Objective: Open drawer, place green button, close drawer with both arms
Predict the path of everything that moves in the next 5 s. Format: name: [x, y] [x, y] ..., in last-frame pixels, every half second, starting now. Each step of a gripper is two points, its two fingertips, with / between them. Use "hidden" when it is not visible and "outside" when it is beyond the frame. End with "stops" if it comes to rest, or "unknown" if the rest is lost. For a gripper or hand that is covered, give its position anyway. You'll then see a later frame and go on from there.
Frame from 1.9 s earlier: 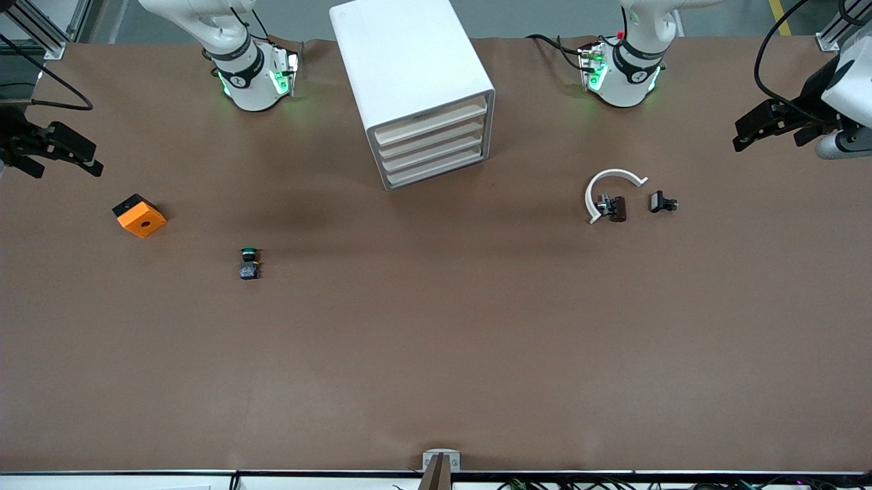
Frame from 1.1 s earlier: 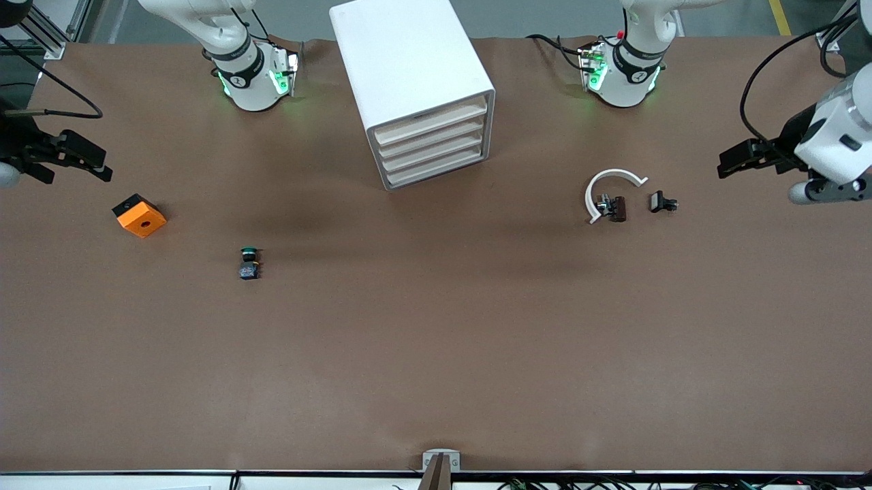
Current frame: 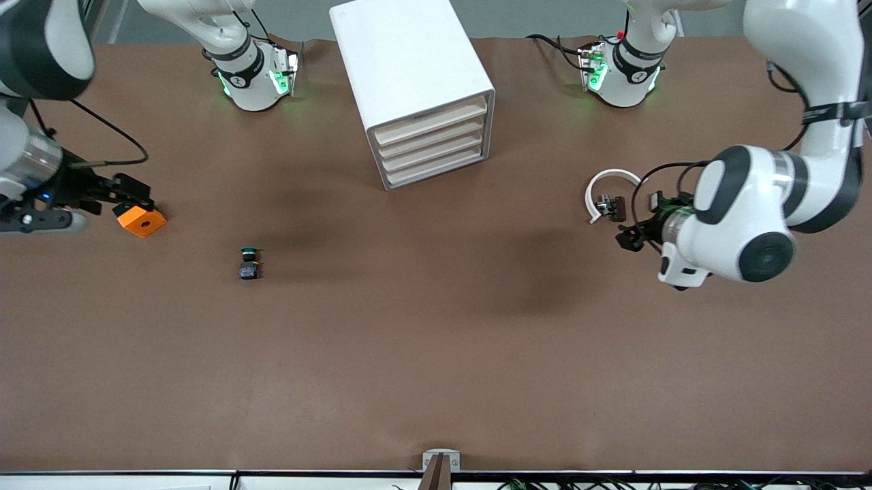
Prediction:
green push button: [249, 263] [249, 263] [249, 263] [249, 263] [249, 263] [249, 263] [249, 263] [248, 257] [273, 217] [377, 192] [431, 194]
white drawer: [421, 121] [421, 121] [421, 121] [421, 121] [421, 121] [421, 121] [421, 122] [427, 136] [440, 166] stops
robot's left gripper: [623, 227]/[659, 202] [561, 223]/[584, 190] [505, 201]/[515, 168] [463, 181]/[465, 152] [444, 167]/[444, 150] [439, 159]/[438, 144] [435, 149]/[435, 144] [442, 169]/[442, 165] [457, 198]/[457, 194] [461, 221]/[459, 203] [492, 270]/[491, 237]
robot's right gripper: [100, 209]/[148, 206] [165, 233]/[207, 230] [209, 248]/[248, 248] [225, 262]/[261, 263] [232, 268]/[267, 268] [233, 271]/[259, 269] [239, 272]/[254, 271] [231, 266]/[247, 265] [261, 223]/[279, 228] [361, 188]/[375, 200] [419, 191]/[428, 204]

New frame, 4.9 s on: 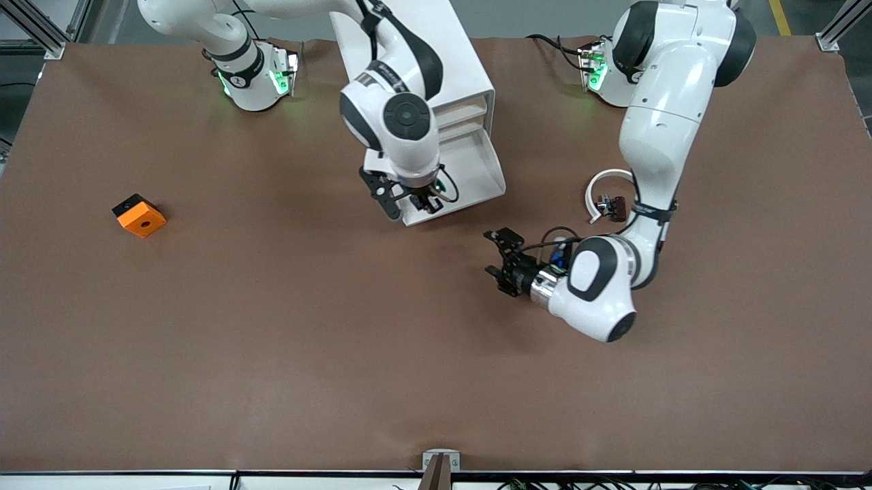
green push button: [431, 195] [439, 188] [442, 185] [441, 184] [441, 184] [441, 184] [435, 169] hidden hidden hidden hidden
white drawer: [441, 170] [441, 170] [441, 170] [441, 170] [441, 170] [441, 170] [435, 154] [425, 131] [421, 121] stops
robot's left gripper: [487, 265]/[485, 234] [535, 296]/[542, 255] [573, 284]/[595, 247] [570, 266]/[609, 247] [523, 264]/[561, 254] [465, 232]/[499, 228] [441, 211]/[474, 205] [422, 181]/[454, 174] [418, 175]/[450, 167] [418, 175]/[450, 167] [417, 188]/[448, 179]
robot's right gripper: [415, 193]/[425, 206] [434, 177]/[442, 190] [433, 178]/[441, 191] [430, 176]/[443, 197] [401, 156]/[422, 192] [288, 145]/[326, 176] [159, 148]/[207, 163] [114, 160]/[159, 165] [111, 154]/[158, 159] [97, 147]/[145, 149] [63, 140]/[115, 142]

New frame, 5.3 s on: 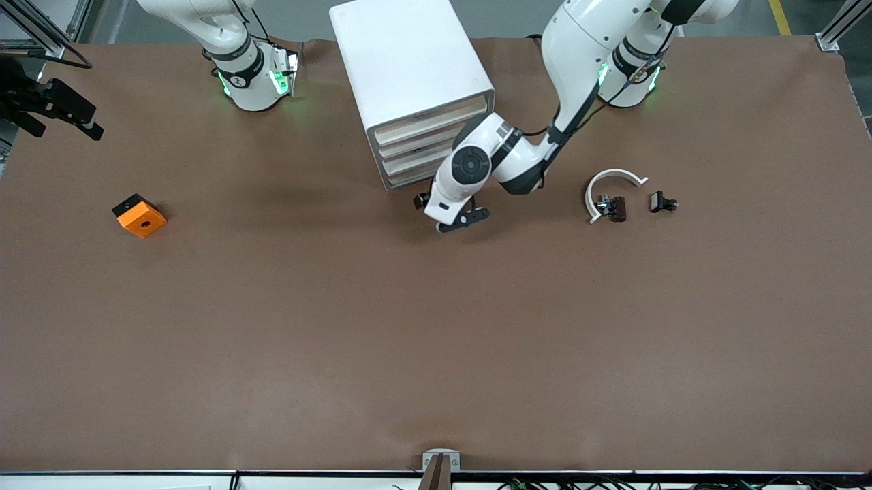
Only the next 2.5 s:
robot's left gripper: [424, 204]/[454, 192] [475, 248]/[509, 233] [573, 287]/[612, 272] [676, 278]/[719, 260] [754, 225]/[807, 209] [760, 173]/[820, 166]

